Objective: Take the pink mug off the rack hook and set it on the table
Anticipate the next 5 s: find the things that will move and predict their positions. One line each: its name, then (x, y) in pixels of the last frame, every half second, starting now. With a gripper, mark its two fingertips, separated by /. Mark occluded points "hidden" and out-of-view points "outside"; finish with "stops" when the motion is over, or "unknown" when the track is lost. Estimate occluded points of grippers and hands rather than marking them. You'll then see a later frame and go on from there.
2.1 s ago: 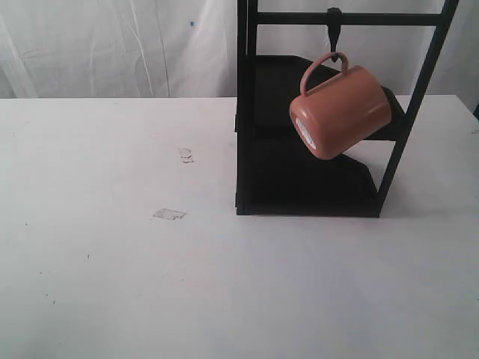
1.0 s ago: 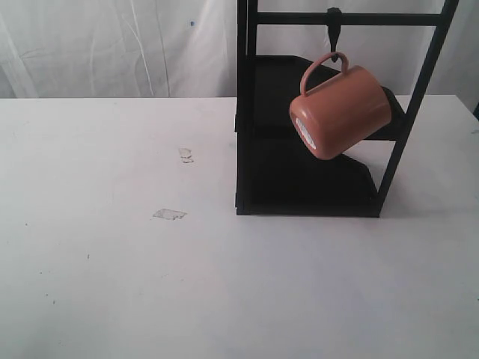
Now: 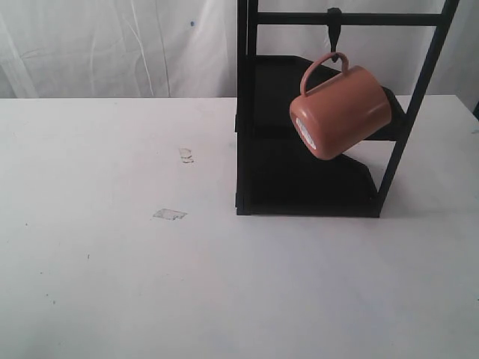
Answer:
pink mug: (340, 110) (340, 110) (340, 110) (340, 110) (340, 110) (340, 110) (335, 111) (325, 114) (332, 113) (341, 111) (340, 106)
robot's right gripper: outside outside (395, 194)/(395, 194) (340, 145)/(340, 145) (350, 142)/(367, 128) (359, 88)/(384, 76) (358, 105)/(381, 97) (330, 122)/(345, 112) (336, 121)/(347, 115) (338, 120)/(341, 119) (336, 120)/(338, 118)

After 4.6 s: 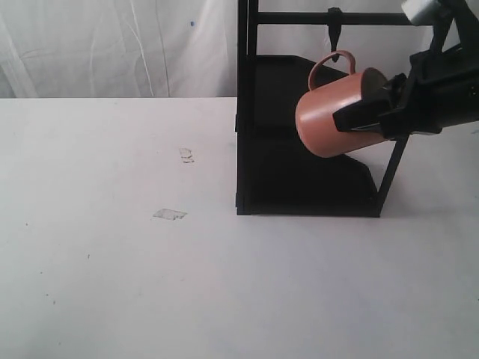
pink mug: (343, 111) (339, 105) (333, 95) (314, 95) (297, 192) (332, 245) (321, 238) (307, 240) (291, 245) (286, 260) (282, 264)
robot's right gripper: (338, 120)/(340, 119) (335, 119)/(337, 117) (336, 103)/(338, 101) (308, 101)/(309, 98) (289, 225)/(291, 221) (312, 260)/(315, 257) (302, 255)/(305, 252) (288, 251)/(291, 248) (280, 274)/(282, 270) (268, 270)/(271, 267) (265, 280)/(267, 277)

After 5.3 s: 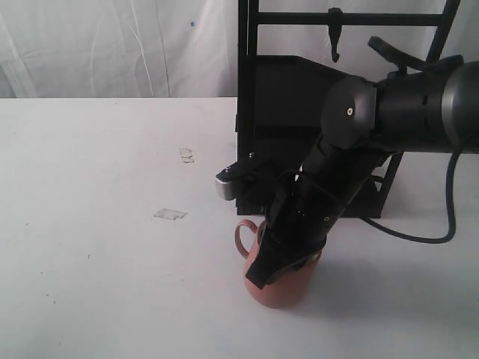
robot's right gripper: (265, 280)/(267, 277) (260, 288)/(269, 277) (249, 260)/(260, 249) (287, 235)/(297, 221) (441, 243)/(442, 243) (465, 221)/(465, 221) outside outside outside outside outside

